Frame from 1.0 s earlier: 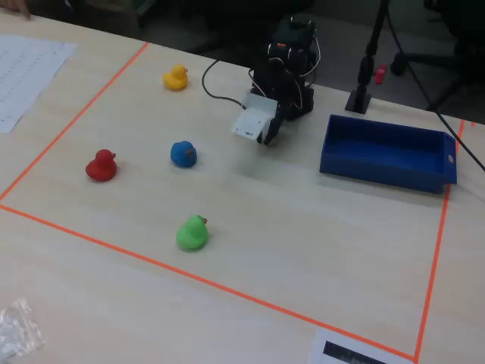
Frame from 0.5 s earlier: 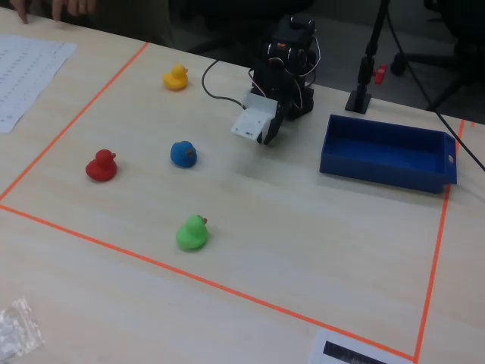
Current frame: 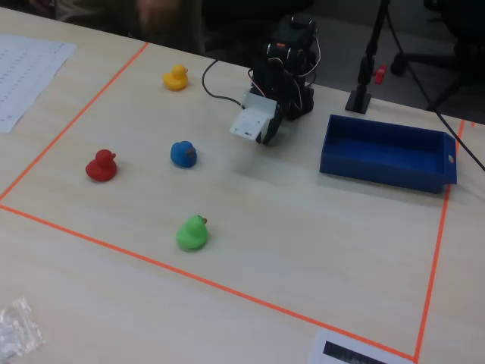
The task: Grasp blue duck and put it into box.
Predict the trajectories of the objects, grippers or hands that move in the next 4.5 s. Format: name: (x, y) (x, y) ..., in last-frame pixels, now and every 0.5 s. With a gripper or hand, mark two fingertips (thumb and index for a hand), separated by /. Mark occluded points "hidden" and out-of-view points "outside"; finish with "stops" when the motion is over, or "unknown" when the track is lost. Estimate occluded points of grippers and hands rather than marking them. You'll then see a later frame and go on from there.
blue rubber duck: (183, 155) (183, 155) (183, 154) (181, 152) (181, 144) (285, 131) hidden (355, 142) stops
human hand on the left: (52, 6)/(47, 15) (39, 9)/(27, 12) (48, 7)/(40, 14) (43, 3)/(37, 8) outside (53, 8)/(33, 11) (62, 2)/(62, 15) (72, 4)/(73, 18) (80, 10)/(82, 25) (93, 14)/(96, 30)
human hand on the right: (141, 15)/(148, 29) outside (172, 8)/(184, 20) (159, 8)/(171, 18) (156, 6)/(167, 16) (155, 7)/(166, 16) (162, 5)/(174, 11) (172, 4)/(182, 13) (189, 4)/(196, 11) outside
gripper: (261, 143)/(261, 143) (173, 116)/(186, 127) (164, 141)/(175, 156) (171, 151)/(182, 166) (171, 150)/(172, 153) (275, 140)/(278, 142) (348, 133)/(352, 135) (316, 150)/(346, 156) (231, 141)/(231, 141) (255, 141)/(257, 142)

